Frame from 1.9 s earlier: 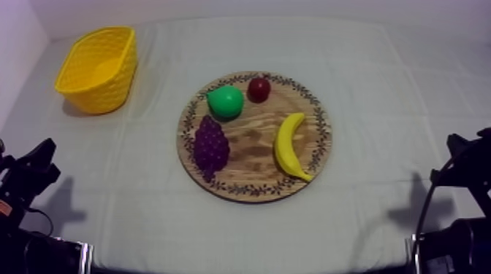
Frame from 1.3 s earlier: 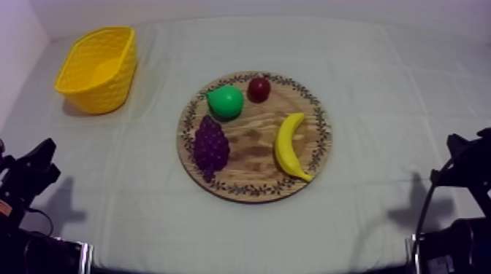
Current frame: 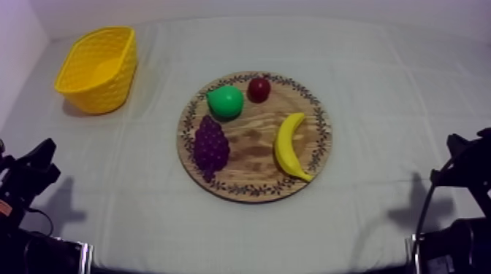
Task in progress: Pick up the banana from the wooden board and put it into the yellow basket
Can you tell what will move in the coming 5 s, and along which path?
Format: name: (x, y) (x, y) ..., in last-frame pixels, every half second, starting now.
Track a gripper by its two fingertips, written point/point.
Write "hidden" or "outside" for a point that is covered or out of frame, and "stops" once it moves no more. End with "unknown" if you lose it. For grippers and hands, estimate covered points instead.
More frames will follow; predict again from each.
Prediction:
robot's left gripper: (53, 143)/(53, 143) (53, 143)/(53, 143) (53, 143)/(53, 143) (51, 131)/(51, 131) (54, 70)/(54, 70) outside (204, 38)/(204, 38) (233, 99)/(235, 99) (210, 114)/(270, 116) (213, 130)/(264, 135) (231, 130)/(279, 133)

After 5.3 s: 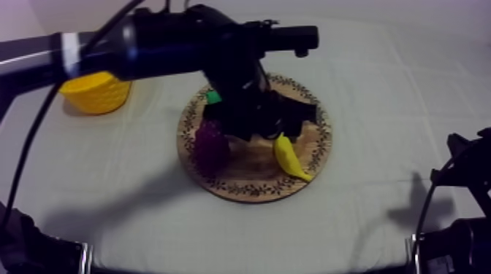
yellow banana: (289, 148) (289, 148) (290, 148) (291, 145) (262, 88) (169, 31) (108, 29) (87, 51) (95, 62) (100, 73) (102, 76)
robot's left gripper: (245, 132)/(290, 138) (260, 137)/(296, 142) (263, 153)/(294, 161) (267, 151)/(289, 158) (252, 104)/(275, 110) (153, 44)/(175, 42) (77, 48)/(95, 43) (77, 67)/(94, 62) (85, 78)/(103, 72) (90, 75)/(99, 72) (104, 71)/(104, 71)

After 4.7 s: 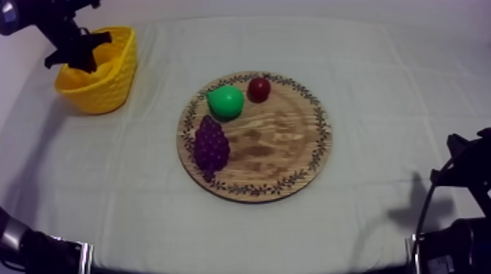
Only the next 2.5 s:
robot's left gripper: (95, 72)/(98, 71) (106, 79)/(106, 79) (77, 115)/(77, 115) (55, 146)/(55, 146) (53, 152)/(53, 152) (55, 146)/(55, 146)

